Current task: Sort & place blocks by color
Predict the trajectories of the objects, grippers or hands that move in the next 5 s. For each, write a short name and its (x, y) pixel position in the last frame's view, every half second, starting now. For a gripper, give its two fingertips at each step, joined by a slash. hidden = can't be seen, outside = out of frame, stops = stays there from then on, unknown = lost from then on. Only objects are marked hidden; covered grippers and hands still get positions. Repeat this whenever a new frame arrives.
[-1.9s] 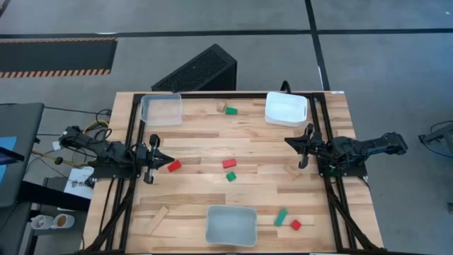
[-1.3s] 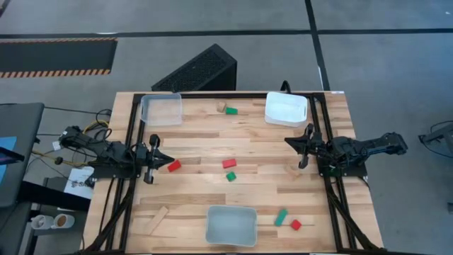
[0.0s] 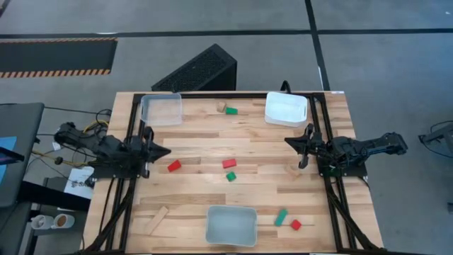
robot's left gripper: (172, 151)/(172, 151) (174, 154)/(174, 154) (172, 172)/(172, 172) (184, 195)/(181, 200) (203, 205)/(198, 217) (219, 196)/(216, 208) (218, 193)/(216, 205) (217, 199)/(214, 210) (215, 195)/(213, 207) (214, 202)/(212, 209) (213, 202)/(213, 202)

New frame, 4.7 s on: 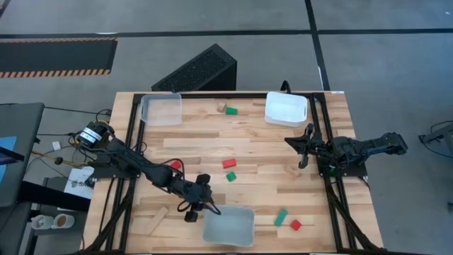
gray plastic bin: (229, 226) (221, 222) (216, 209) (211, 203) (208, 207) stops
robot's left gripper: (213, 204)/(213, 207) (210, 196)/(210, 196) (203, 188)/(203, 188) (197, 182)/(197, 182) (194, 188)/(194, 188) (196, 186)/(195, 192) (196, 181)/(194, 192) (184, 160)/(182, 171) (185, 145)/(186, 155) (180, 145)/(184, 155) (175, 152)/(181, 162)

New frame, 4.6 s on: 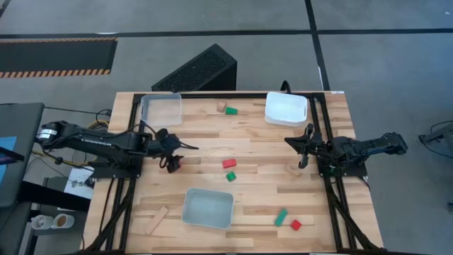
red block: (174, 166) (174, 166) (174, 166) (174, 164) (178, 163) (188, 179) (195, 206) (201, 214) stops
robot's left gripper: (179, 147)/(183, 157) (178, 155)/(182, 165) (174, 156)/(179, 166) (173, 156)/(178, 166) (177, 160)/(178, 163) (193, 181)/(192, 186) (200, 207)/(199, 212) (204, 208)/(201, 219) (194, 190)/(191, 200) (191, 167)/(187, 178) (191, 157)/(188, 167)

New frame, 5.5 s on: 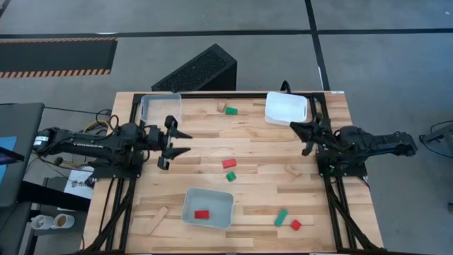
plain wooden block: (292, 170) (292, 170) hidden hidden hidden hidden hidden hidden hidden (271, 113) (271, 113)
robot's left gripper: (192, 138)/(191, 148) (194, 129)/(194, 138) (197, 133)/(195, 142) (196, 134)/(195, 143) (196, 137)/(194, 146) (196, 138)/(193, 147) (196, 140)/(193, 149) (196, 139)/(194, 148) (196, 140)/(194, 149) (197, 136)/(195, 145) (196, 128)/(197, 137)
robot's right gripper: (289, 126)/(290, 123) (282, 152)/(286, 147) (284, 175)/(289, 168) (291, 176)/(295, 170) (283, 176)/(284, 175) (264, 154)/(265, 153) (263, 105)/(265, 104) (279, 110)/(282, 109) (273, 114)/(279, 112) (264, 118)/(268, 116) (242, 145)/(245, 140)

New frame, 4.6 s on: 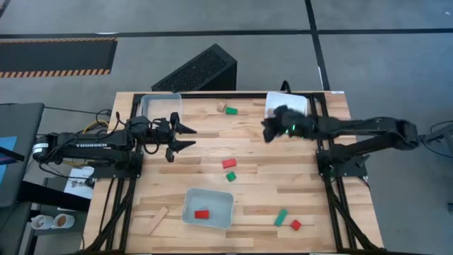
robot's left gripper: (197, 132)/(196, 141) (196, 128)/(197, 137) (198, 132)/(198, 141) (209, 129)/(209, 137) (210, 125)/(210, 133) (206, 129)/(205, 137) (187, 136)/(187, 145) (193, 132)/(192, 141) (204, 140)/(202, 150) (206, 138)/(204, 148) (206, 143)/(203, 152)
robot's right gripper: (260, 123)/(263, 120) (237, 149)/(240, 144) (227, 156)/(228, 151) (230, 151)/(231, 145) (229, 155)/(230, 150) (229, 155)/(231, 150) (230, 156)/(231, 151) (232, 130)/(236, 126) (239, 111)/(245, 105) (237, 111)/(243, 103) (228, 116)/(232, 107)

